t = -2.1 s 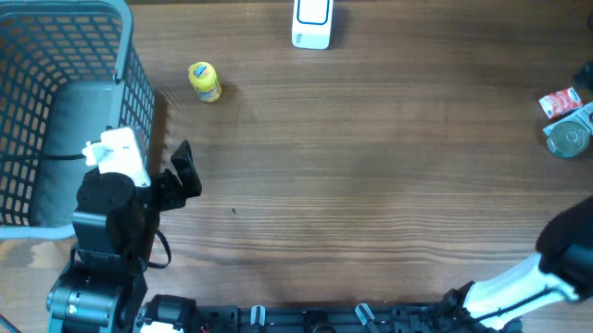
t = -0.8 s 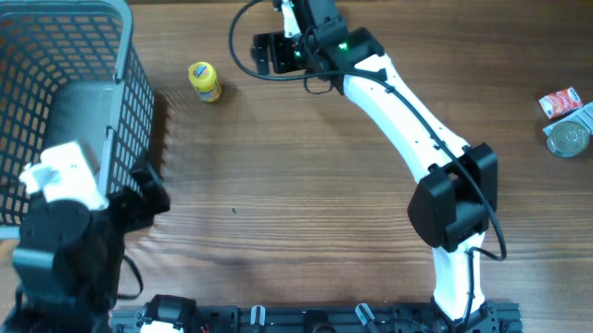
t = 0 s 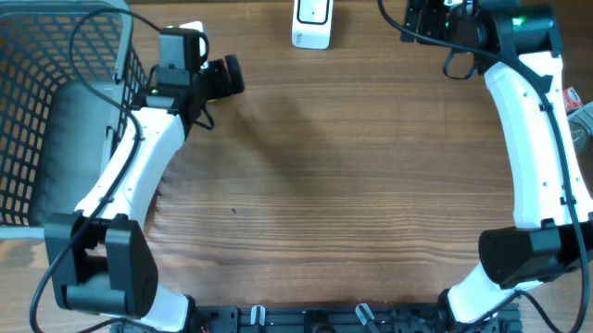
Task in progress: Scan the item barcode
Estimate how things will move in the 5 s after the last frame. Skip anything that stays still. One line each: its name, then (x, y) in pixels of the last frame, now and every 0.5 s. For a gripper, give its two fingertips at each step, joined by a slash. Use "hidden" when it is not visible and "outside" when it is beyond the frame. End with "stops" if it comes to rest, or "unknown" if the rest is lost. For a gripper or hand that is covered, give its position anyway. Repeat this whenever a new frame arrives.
small yellow bottle: (205, 81) (205, 81) (205, 81) (208, 80) (210, 80) (224, 92) (239, 105) (274, 124) (286, 133) (295, 142) (294, 150)
robot's left gripper: (193, 76)/(236, 67) (187, 78)/(227, 66) (193, 82)/(229, 72) (192, 79)/(224, 69) (183, 79)/(220, 66) (198, 75)/(214, 70) (223, 91)/(240, 89) (272, 112)/(284, 117) (264, 125)/(279, 134) (297, 125)/(313, 143) (292, 114)/(315, 145)

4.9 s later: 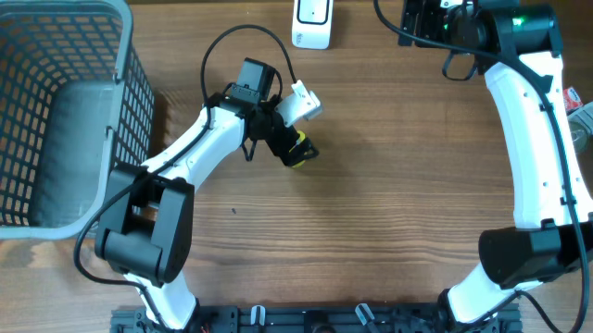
robot's left gripper: (296, 119)/(317, 151) (273, 125)/(312, 127) (275, 155)/(314, 137) (279, 151)/(306, 134) (290, 152)/(298, 147) (279, 157)/(305, 148) (281, 157)/(303, 149) (281, 157)/(302, 150) (285, 146)/(304, 151) (284, 134)/(310, 153) (276, 144)/(319, 140)

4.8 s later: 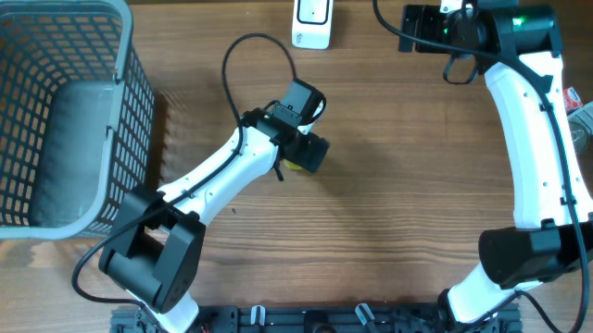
robot's left gripper: (278, 133)/(317, 151) (273, 159)/(313, 144) (274, 165)/(310, 140) (284, 158)/(305, 142) (286, 157)/(303, 145) (285, 154)/(307, 150) (273, 143)/(314, 157) (278, 121)/(323, 130) (237, 94)/(294, 98) (169, 125)/(233, 121) (143, 148)/(209, 142)
robot's right gripper: (403, 29)/(457, 31) (403, 29)/(457, 31) (401, 30)/(454, 32) (401, 30)/(454, 32) (401, 30)/(454, 32) (401, 30)/(454, 32) (401, 30)/(454, 32) (401, 30)/(454, 32) (364, 55)/(408, 65) (292, 133)/(333, 121) (289, 165)/(324, 144)

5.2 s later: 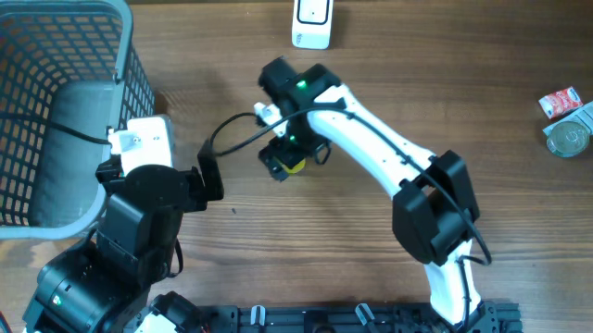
small yellow bottle: (293, 154) (286, 156) (286, 156) (286, 156) (287, 157) (290, 158) (301, 158) (319, 162) (325, 157) (312, 124) (301, 78)
robot's left gripper: (141, 148)/(206, 141) (130, 153)/(196, 145) (127, 154)/(194, 145) (124, 155)/(191, 145) (123, 155)/(191, 146) (123, 155)/(191, 146) (123, 159)/(190, 150) stops
robot's right gripper: (275, 176)/(307, 150) (269, 168)/(299, 139) (266, 165)/(295, 136) (273, 166)/(293, 146) (277, 166)/(292, 149) (281, 169)/(297, 154) (291, 170)/(311, 157) (314, 161)/(337, 162) (313, 165)/(337, 167) (292, 117)/(312, 115) (290, 82)/(310, 74)

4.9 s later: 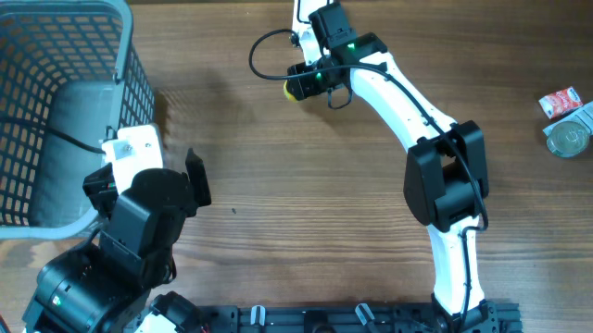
small yellow bottle: (301, 87) (301, 43) (301, 11) (309, 8) hidden (312, 9) (319, 11) hidden (441, 59) (506, 73) (530, 84)
robot's left gripper: (122, 161)/(189, 151) (122, 161)/(189, 151) (123, 163)/(189, 151) (130, 159)/(195, 148) (133, 157)/(198, 147) (133, 157)/(198, 147) (132, 160)/(197, 151) (132, 160)/(197, 151) (144, 150)/(207, 141) (177, 131)/(237, 124) (186, 132)/(244, 127)
robot's right gripper: (289, 87)/(309, 81) (289, 44)/(310, 35) (292, 13)/(315, 4) outside outside (305, 16)/(327, 10) (315, 14)/(339, 8) (352, 44)/(376, 40) (434, 55)/(458, 60) (499, 65)/(522, 76) (525, 75)/(547, 88)

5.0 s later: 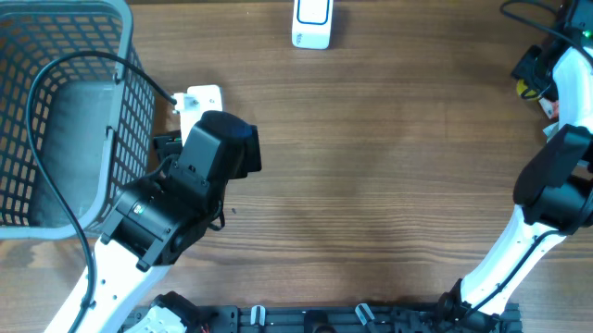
small yellow bottle: (530, 84) (523, 105) (536, 111) hidden hidden hidden hidden (558, 105) stops
robot's left gripper: (186, 132)/(244, 127) (186, 133)/(245, 127) (186, 133)/(245, 128) (185, 134)/(244, 129) (185, 134)/(244, 129) (81, 166)/(149, 147) (45, 192)/(115, 171) (49, 193)/(118, 172) (89, 130)/(151, 115) (116, 162)/(176, 160) (145, 177)/(194, 172)
robot's right gripper: (525, 75)/(547, 88) (516, 97)/(537, 110) (534, 102)/(560, 122) (522, 96)/(556, 124) (555, 72)/outside (435, 28)/(485, 39) (392, 30)/(443, 34) stops

